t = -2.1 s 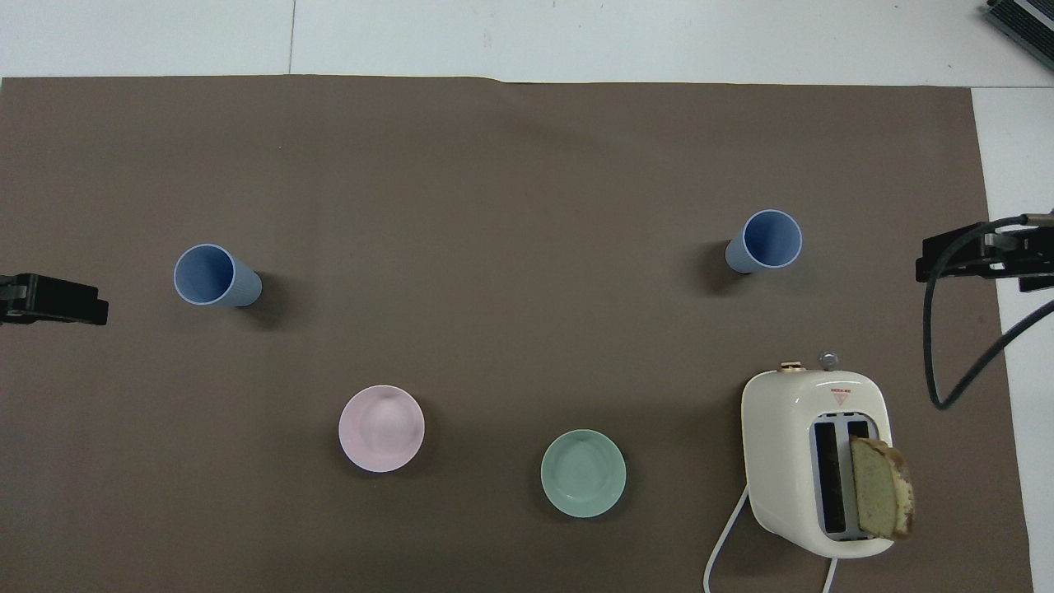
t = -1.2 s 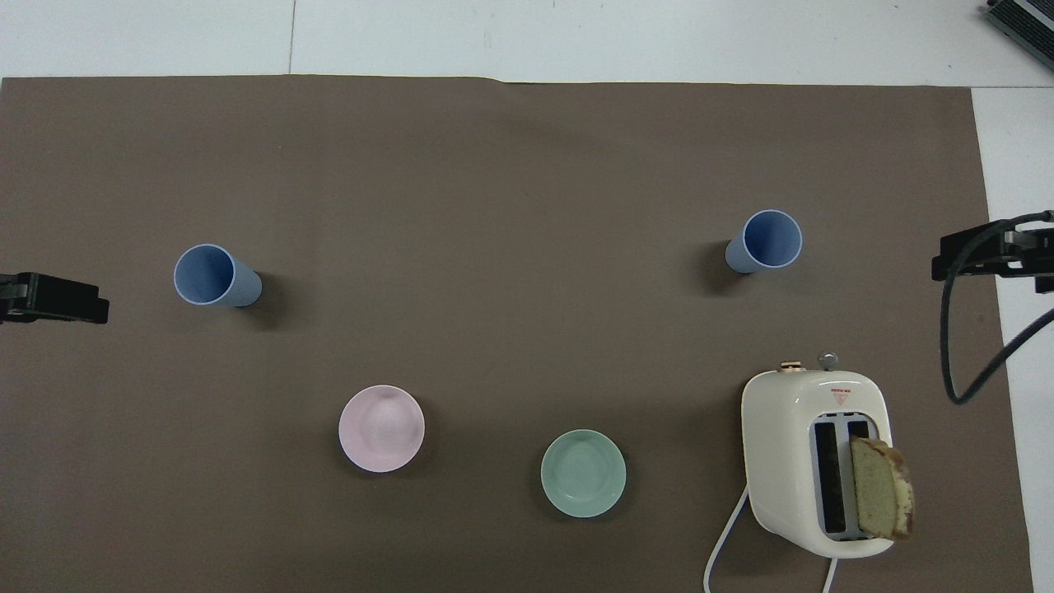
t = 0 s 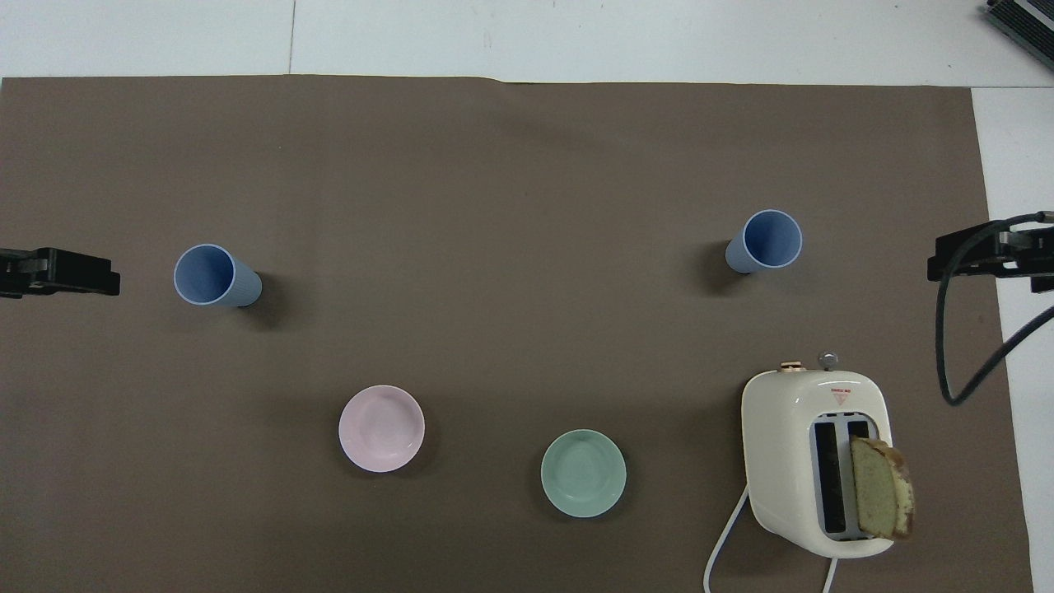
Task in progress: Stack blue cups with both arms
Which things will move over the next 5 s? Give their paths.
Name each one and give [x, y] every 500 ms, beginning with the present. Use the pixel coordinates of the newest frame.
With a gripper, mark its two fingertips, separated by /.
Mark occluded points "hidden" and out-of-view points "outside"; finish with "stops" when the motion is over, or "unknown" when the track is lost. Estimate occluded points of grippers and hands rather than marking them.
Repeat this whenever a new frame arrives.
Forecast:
blue cup: [216, 275] [216, 275] [216, 275] [216, 275] [216, 274] [213, 261] [195, 224] [238, 211] [434, 239] [475, 263] [484, 280]
left gripper: [120, 275]/[119, 293] [149, 252]/[149, 268] [176, 244]/[172, 256] [203, 253]/[188, 265] [213, 264]/[193, 283] [195, 254]/[186, 272] [171, 224]/[163, 241] [218, 208]/[209, 227] [432, 226]/[418, 247] [479, 251]/[464, 267] [490, 267]/[476, 282]

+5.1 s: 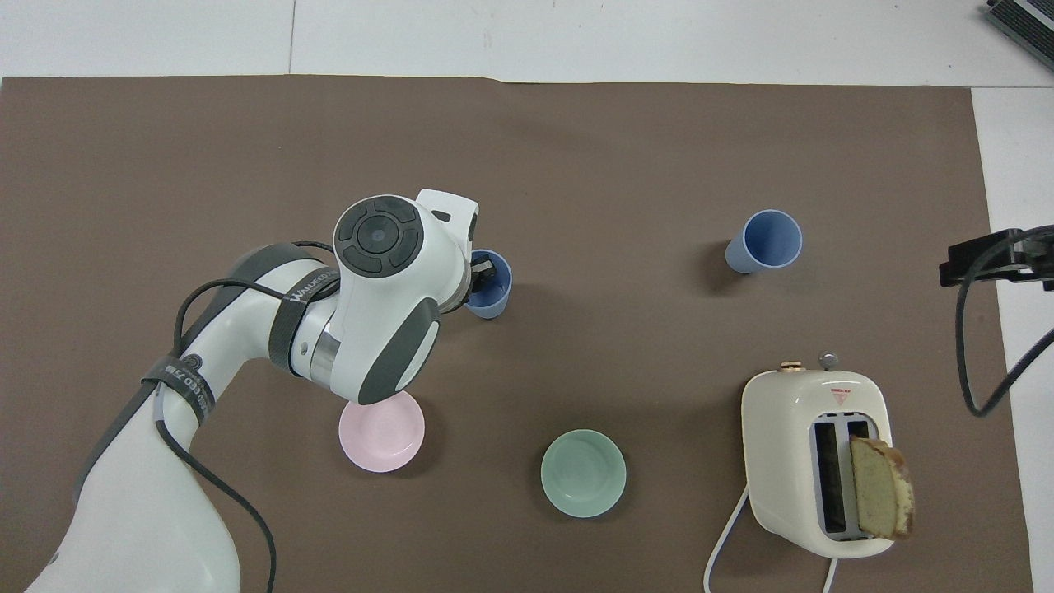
blue cup: [764, 241] [764, 241] [764, 241] [764, 241] [764, 241] [764, 241] [766, 244] [764, 237] [661, 247] [555, 269] [481, 288]
left gripper: [491, 270]/[476, 285] [476, 254]/[457, 270] [406, 229]/[393, 246] [316, 228]/[310, 244] [195, 247]/[192, 262] [112, 262]/[109, 279] [88, 279]/[85, 299] [88, 296]/[85, 315] [95, 302]/[92, 321] stops
right gripper: [940, 265]/[942, 285] [936, 259]/[938, 279] [920, 241]/[921, 259] [876, 210]/[879, 225] [803, 213]/[810, 230] [771, 234]/[781, 250] [772, 238]/[781, 253] [774, 228]/[782, 242] [666, 237]/[674, 253] [552, 259]/[560, 274] [471, 278]/[479, 291]

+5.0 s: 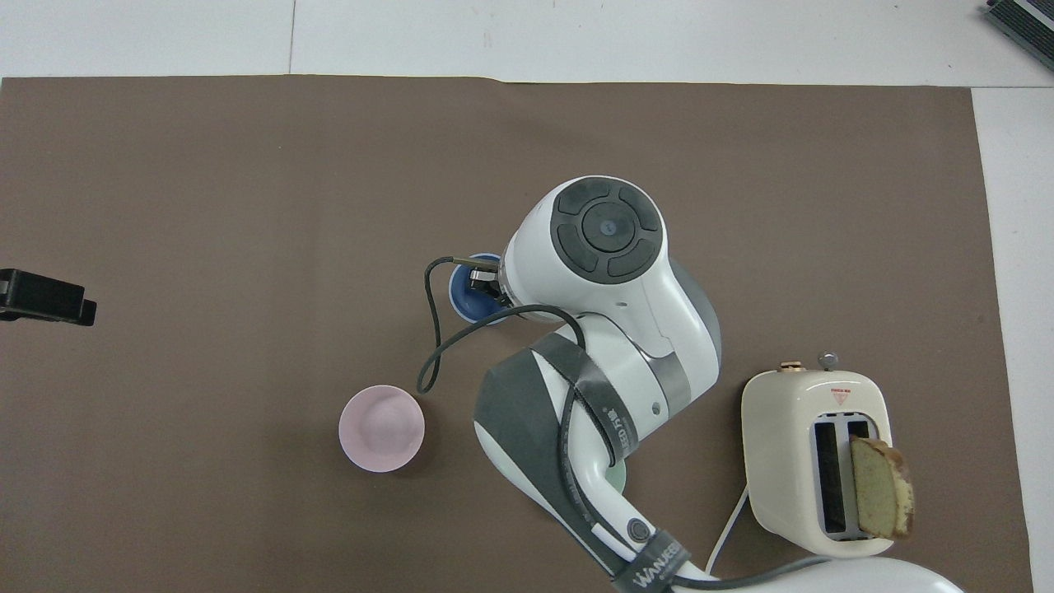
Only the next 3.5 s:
right gripper: [471, 278]/[479, 292] [469, 273]/[478, 287] [471, 277]/[479, 290] [502, 275]/[519, 292] [599, 281]/[610, 296] [740, 293]/[746, 309] [876, 300]/[876, 318] [893, 298]/[893, 316]

